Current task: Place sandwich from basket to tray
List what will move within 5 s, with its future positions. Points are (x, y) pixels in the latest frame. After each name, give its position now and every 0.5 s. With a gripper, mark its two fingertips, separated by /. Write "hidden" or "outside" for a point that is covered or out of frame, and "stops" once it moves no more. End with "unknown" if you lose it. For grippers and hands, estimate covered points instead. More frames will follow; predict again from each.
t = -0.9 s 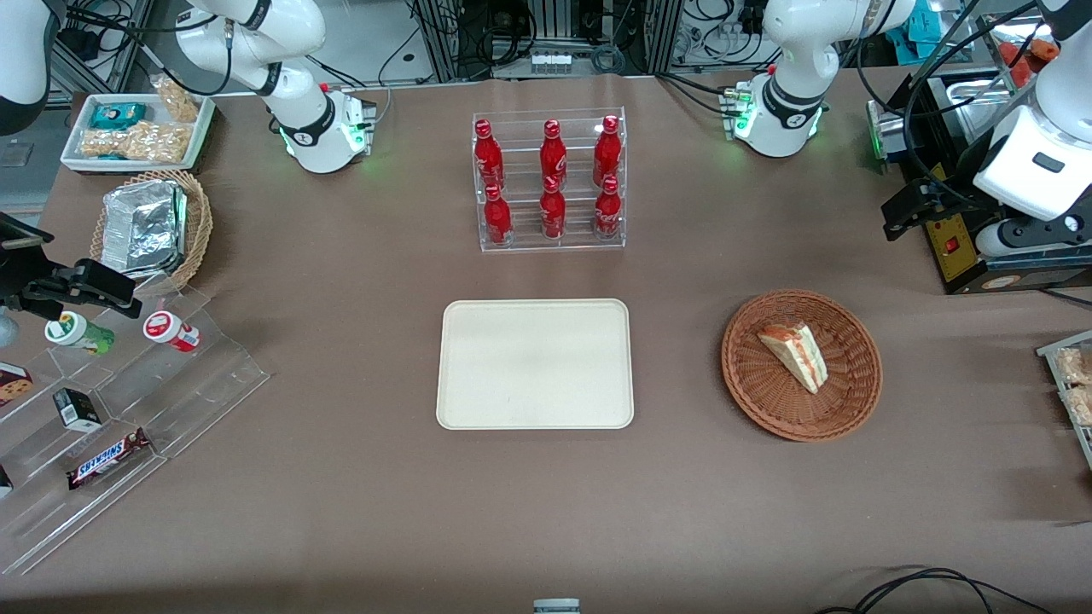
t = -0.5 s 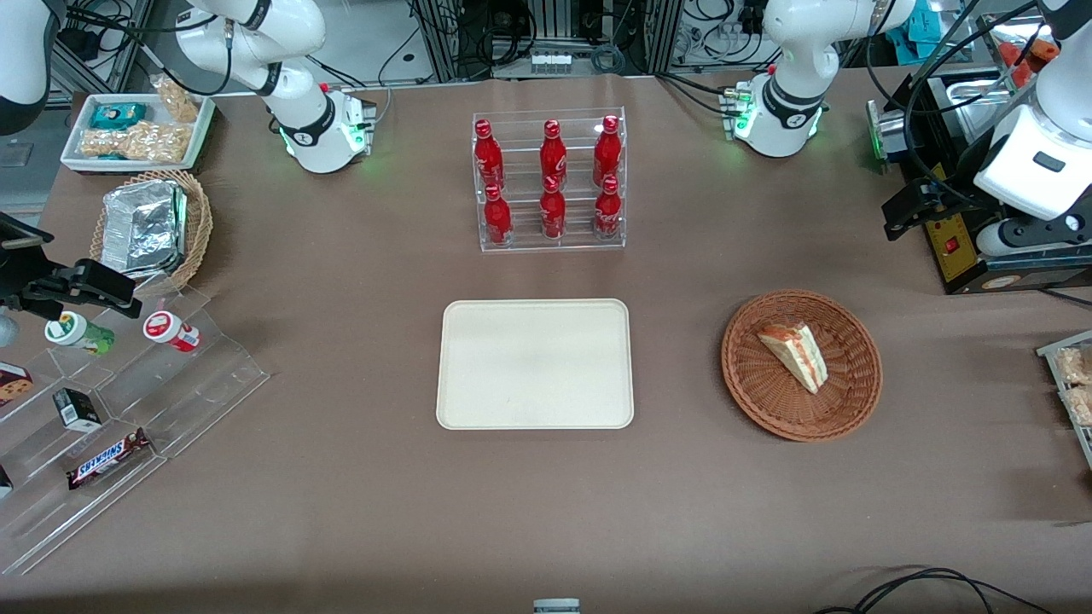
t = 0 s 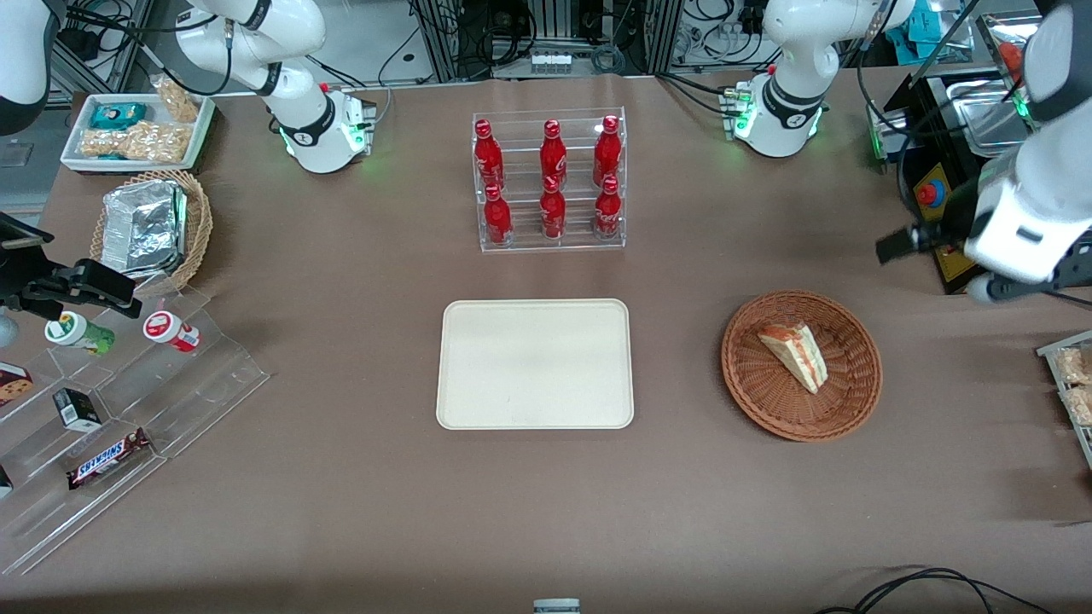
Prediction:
wedge sandwich: (795, 355) (795, 355) (795, 355) (795, 355) (795, 355) (802, 359) (837, 354) (748, 359) (596, 357) (543, 354) (533, 353)
gripper: (883, 258)/(946, 239) (843, 342)/(888, 312) (809, 358)/(844, 328) (794, 361)/(826, 331) (778, 366)/(807, 335) (787, 359)/(802, 342) (840, 346)/(846, 340) (750, 339)/(758, 335) (592, 337)/(601, 336) (535, 334)/(548, 333) (518, 340)/(554, 336)

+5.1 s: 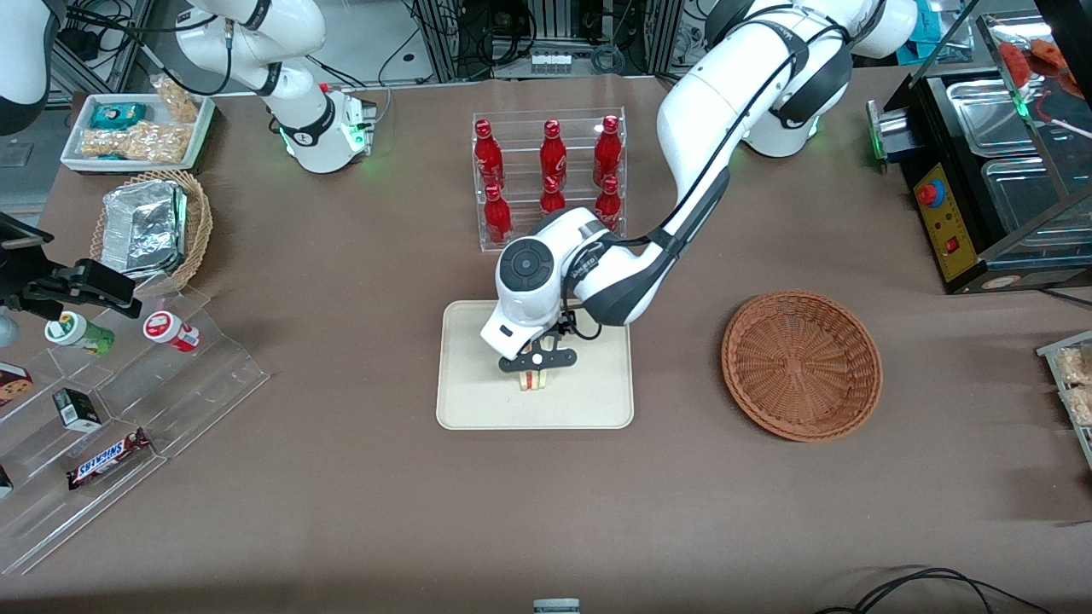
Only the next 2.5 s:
gripper: (516, 342)/(557, 337) (547, 352)/(599, 337) (708, 312)/(768, 294) (872, 262)/(938, 245) (917, 248)/(984, 230) (920, 224)/(992, 209)

